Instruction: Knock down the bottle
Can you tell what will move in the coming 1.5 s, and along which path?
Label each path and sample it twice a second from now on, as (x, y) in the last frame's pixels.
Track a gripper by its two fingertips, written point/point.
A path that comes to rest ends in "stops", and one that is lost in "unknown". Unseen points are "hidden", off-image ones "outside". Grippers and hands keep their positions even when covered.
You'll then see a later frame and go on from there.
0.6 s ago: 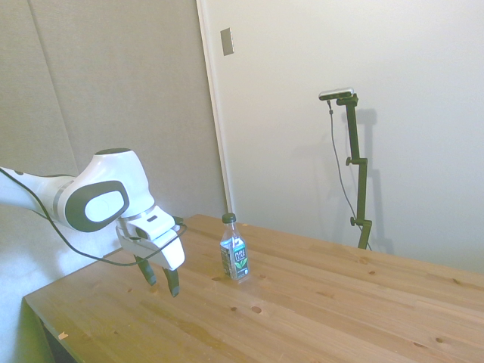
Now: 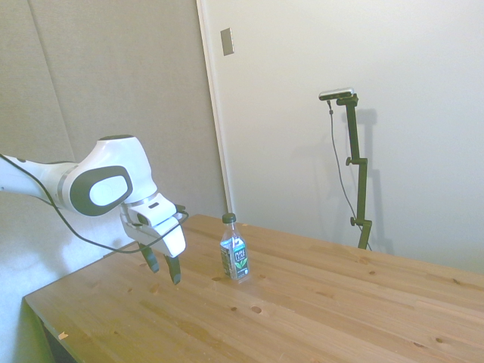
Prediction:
robot gripper: (176, 284)/(156, 271) (192, 254)/(180, 247) (209, 237)/(204, 235) (232, 231)/(231, 229)

